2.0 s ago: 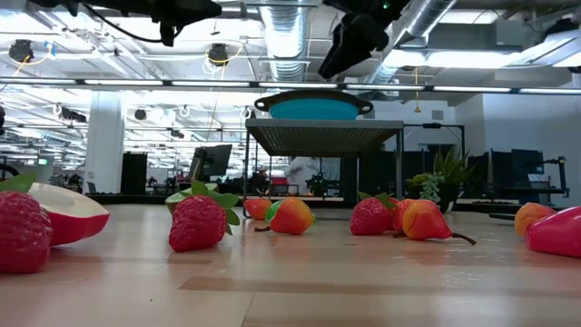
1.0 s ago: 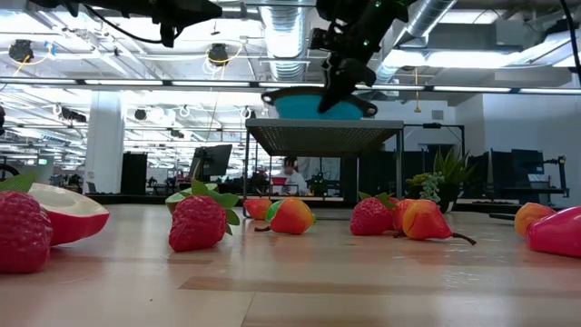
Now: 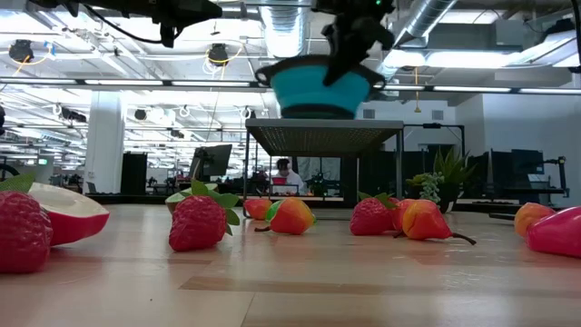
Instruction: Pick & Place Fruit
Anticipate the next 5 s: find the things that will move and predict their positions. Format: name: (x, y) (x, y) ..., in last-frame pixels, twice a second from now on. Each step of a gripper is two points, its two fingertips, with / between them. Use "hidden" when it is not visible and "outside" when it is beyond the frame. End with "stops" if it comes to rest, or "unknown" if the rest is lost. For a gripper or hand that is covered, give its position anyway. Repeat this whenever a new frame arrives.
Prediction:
robot's left gripper: (223, 13)/(223, 13) (223, 14)/(223, 13) (223, 14)/(223, 14) (223, 14)/(223, 13) (223, 14)/(223, 13) (223, 14)/(223, 13) (223, 10)/(223, 10) (223, 9)/(223, 9) (226, 10)/(226, 10) (237, 47)/(237, 47) (234, 42)/(234, 42)
robot's right gripper: (325, 83)/(325, 83) (330, 72)/(330, 72) (327, 91)/(327, 91) (331, 72)/(324, 71) (351, 31)/(342, 37) (409, 23)/(408, 24) (436, 44)/(436, 44) (436, 115)/(436, 115) (403, 76)/(403, 76) (400, 75)/(400, 75) (400, 70)/(400, 70)

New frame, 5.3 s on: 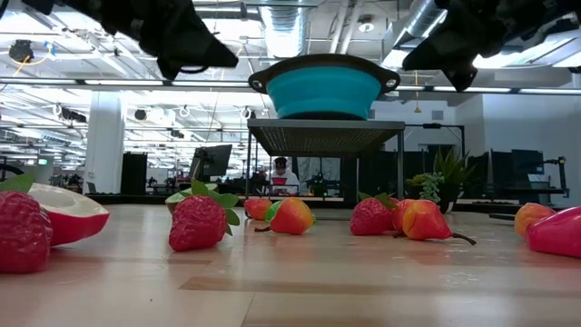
robot's left gripper: (237, 65)/(237, 65) (230, 33)/(230, 33) (236, 46)/(236, 34) (235, 52)/(219, 4) (210, 113)/(194, 86) (212, 174)/(196, 164) (218, 178)/(207, 171) (207, 189)/(194, 185) (206, 212)/(189, 215) (210, 217)/(193, 222) (211, 215)/(198, 218)

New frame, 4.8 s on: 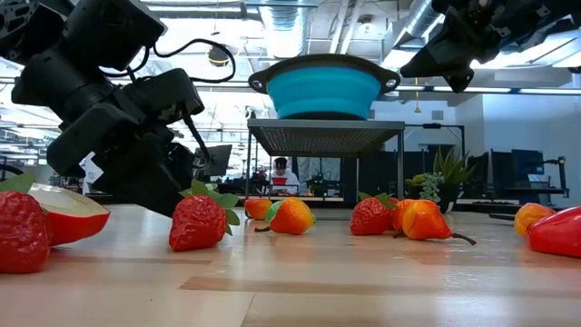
brown kiwi half: (192, 205) (194, 203) (201, 187) (208, 170) (221, 66) hidden hidden hidden hidden hidden hidden
robot's left gripper: (211, 216)/(197, 219) (212, 214)/(200, 217) (213, 212)/(202, 214) (220, 194)/(212, 188) (243, 61)/(240, 28) (254, 20)/outside (300, 15)/outside (328, 62)/(339, 48) (327, 71)/(340, 55) (329, 67)/(339, 56) (320, 17)/(321, 15)

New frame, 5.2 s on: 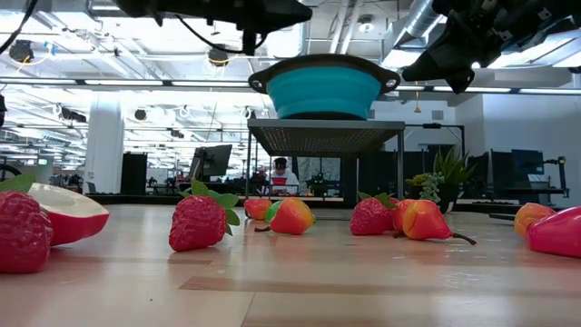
robot's left gripper: (310, 13)/(310, 13) outside outside outside outside outside outside (76, 92)/(75, 91) (74, 117)/(67, 112) (62, 132)/(14, 97) (63, 136)/(5, 96)
robot's right gripper: (404, 77)/(404, 77) (409, 73)/(409, 73) (405, 76)/(405, 76) (403, 76)/(403, 76) (404, 75)/(404, 75) (399, 65)/(399, 65) (396, 58)/(396, 58) (400, 67)/(400, 67) (400, 69)/(400, 69) stops

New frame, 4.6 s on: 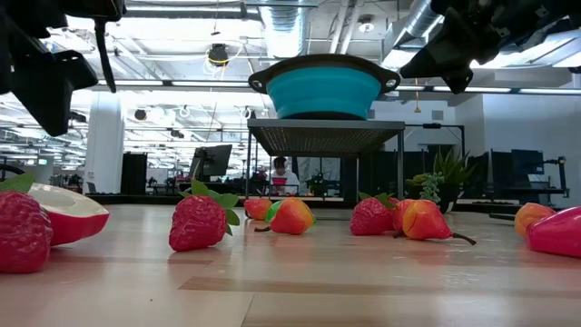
small red pear: hidden hidden hidden hidden hidden hidden hidden hidden (67, 183) (142, 92) (221, 36)
robot's left gripper: (60, 133)/(4, 93) (62, 140)/(8, 107) (51, 185)/(1, 178) (49, 211)/outside (53, 216)/(5, 216) (50, 214)/(16, 212) (39, 215)/(12, 212) (33, 215)/(7, 212) (68, 201)/(51, 196) (164, 88)/(156, 69) (245, 38)/(245, 25)

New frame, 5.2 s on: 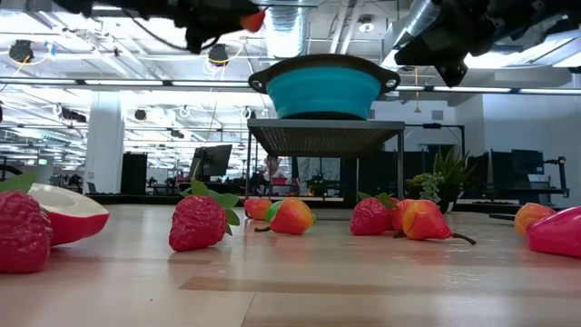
small red pear: (251, 19) (274, 39) (293, 55) hidden hidden hidden hidden hidden hidden hidden hidden
robot's left gripper: (257, 20)/(258, 9) (291, 42)/(296, 37) (293, 55)/(300, 50) (293, 51)/(300, 45) (301, 11)/(301, 10) outside outside outside outside outside outside
robot's right gripper: (396, 60)/(396, 60) (396, 60)/(396, 60) (397, 61)/(397, 61) (397, 61)/(397, 61) (397, 61)/(397, 61) (397, 61)/(397, 61) (397, 61)/(397, 61) (397, 61)/(397, 61) (397, 61)/(397, 61) (397, 61)/(397, 61) (402, 73)/(402, 73)

